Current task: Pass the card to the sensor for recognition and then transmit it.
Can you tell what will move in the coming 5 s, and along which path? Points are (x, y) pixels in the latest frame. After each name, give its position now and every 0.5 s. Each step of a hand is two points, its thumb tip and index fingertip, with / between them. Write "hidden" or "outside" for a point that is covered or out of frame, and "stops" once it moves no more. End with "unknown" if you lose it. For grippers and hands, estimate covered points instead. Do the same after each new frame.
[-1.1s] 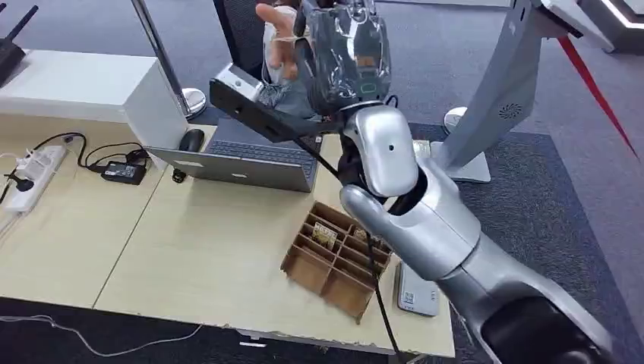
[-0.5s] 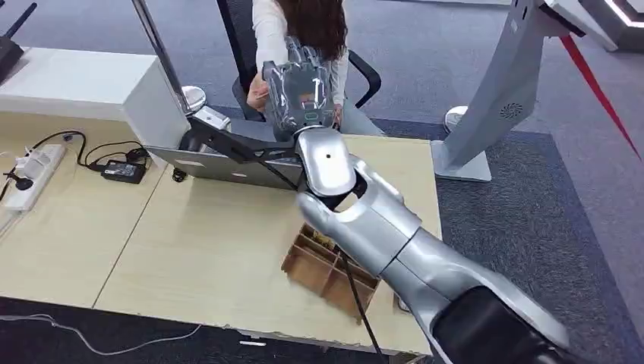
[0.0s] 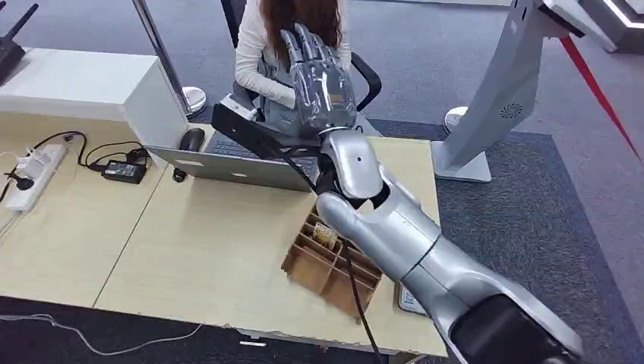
five-fingered robot hand: (292, 76)/(284, 32) (350, 137)/(401, 80) (375, 154)/(432, 108) (400, 172)/(463, 135) (426, 189)/(494, 162) (460, 199)/(542, 169) (455, 211)/(535, 177) (448, 220)/(518, 191) (427, 228)/(489, 201) (422, 237)/(482, 211) (430, 247)/(489, 220)
human hand on the left: (305, 101)/(309, 108) (274, 103)/(277, 111) (279, 108)/(279, 115) (284, 114)/(281, 120) (290, 120)/(283, 125) (289, 122)/(279, 128) (290, 124)/(277, 129) (288, 124)/(274, 134) stops

